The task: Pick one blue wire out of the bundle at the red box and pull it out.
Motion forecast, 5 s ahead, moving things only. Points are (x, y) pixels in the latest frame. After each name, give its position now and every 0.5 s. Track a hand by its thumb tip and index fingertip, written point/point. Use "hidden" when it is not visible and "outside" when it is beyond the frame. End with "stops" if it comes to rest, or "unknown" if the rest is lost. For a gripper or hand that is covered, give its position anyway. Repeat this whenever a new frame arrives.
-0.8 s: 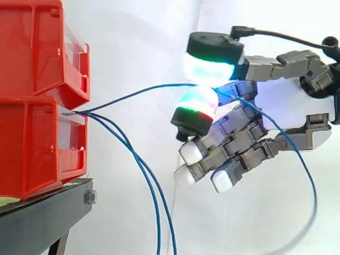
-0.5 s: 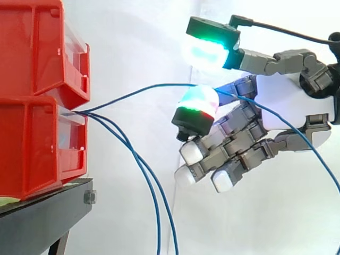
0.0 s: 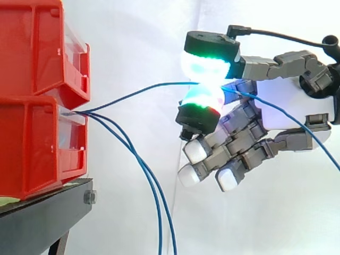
blue wire: (250, 96) (247, 103) (235, 108) (223, 114) (218, 116) (223, 114) (229, 114) (230, 116) (234, 116) (243, 115) (243, 114)
five-fingered robot hand: (203, 74)/(205, 94) (204, 81)/(205, 99) (200, 91)/(198, 104) (196, 102)/(192, 109) (193, 107)/(188, 111) (197, 105)/(191, 109) (206, 104)/(197, 108) (207, 103)/(198, 110) (202, 96)/(198, 110) stops

